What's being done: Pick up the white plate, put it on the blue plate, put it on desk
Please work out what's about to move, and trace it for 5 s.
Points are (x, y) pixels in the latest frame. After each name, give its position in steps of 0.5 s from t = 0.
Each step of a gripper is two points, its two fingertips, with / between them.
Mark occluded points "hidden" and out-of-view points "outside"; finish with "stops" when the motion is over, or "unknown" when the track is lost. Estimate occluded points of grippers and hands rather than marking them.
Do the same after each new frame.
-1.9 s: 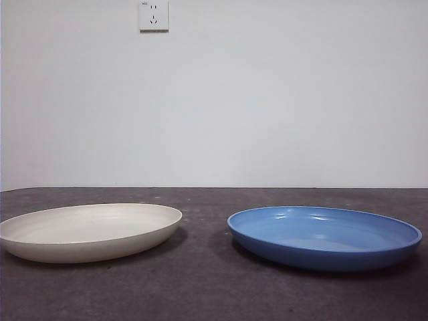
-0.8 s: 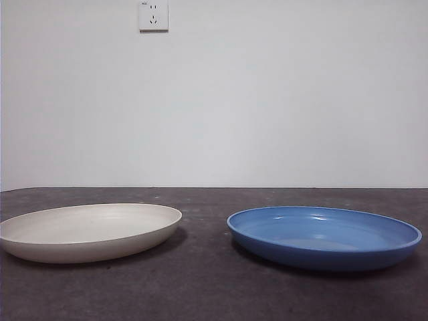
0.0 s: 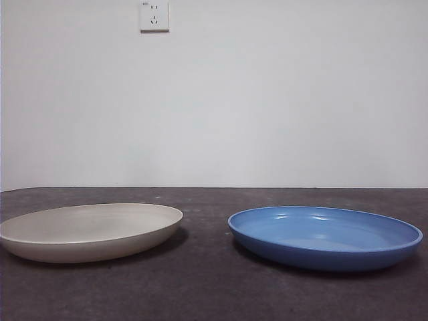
white plate: (90, 233) (90, 233) (90, 233) (90, 233) (90, 233) (90, 233) (90, 233) (90, 233) (90, 233) (92, 233) (90, 209)
left gripper: outside outside outside outside (56, 11)/(0, 64) (62, 77)/(1, 130) (62, 151)/(1, 199) (65, 181)/(0, 222) (55, 199)/(0, 226) (32, 224)/(6, 229) (25, 210)/(6, 211)

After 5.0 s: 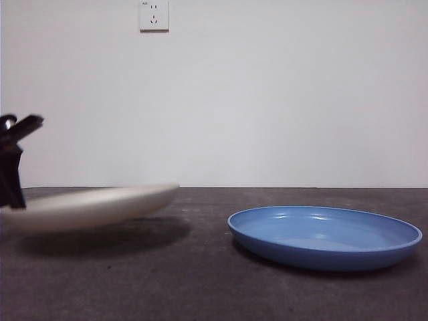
white plate: (90, 208) (145, 156) (236, 140) (305, 177) (334, 212) (326, 219) (322, 224) stops
left gripper: (25, 209)/(6, 211) (77, 154)/(61, 161) (164, 139)/(152, 149) (227, 169)/(217, 175) (250, 199)/(239, 203) (248, 203)/(231, 207) (264, 199)/(226, 214) (280, 166)/(219, 193) (272, 105)/(213, 139) (266, 3)/(208, 52) outside

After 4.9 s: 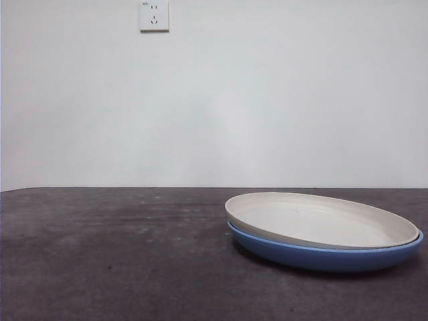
white plate: (322, 224) (322, 224) (322, 224) (322, 224) (322, 224) (322, 224) (322, 224) (315, 224) (306, 185) (257, 168) (232, 203)
blue plate: (324, 238) (324, 238) (324, 238) (324, 238) (324, 238) (324, 238) (324, 238) (318, 237) (310, 196) (260, 179) (236, 215)
right gripper: outside outside outside (376, 88)/(427, 125) (356, 153)/(422, 188) (349, 187)/(418, 224) (351, 204)/(414, 231) (380, 232)/(403, 231) (371, 188)/(391, 185) (325, 170)/(344, 169) (304, 205)/(323, 203)

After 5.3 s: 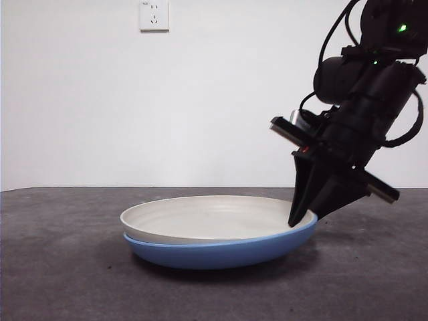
right gripper: (291, 227)/(310, 224) (286, 231)/(305, 229) (271, 184)/(333, 218) (322, 59)/(395, 99) outside outside outside outside outside outside outside

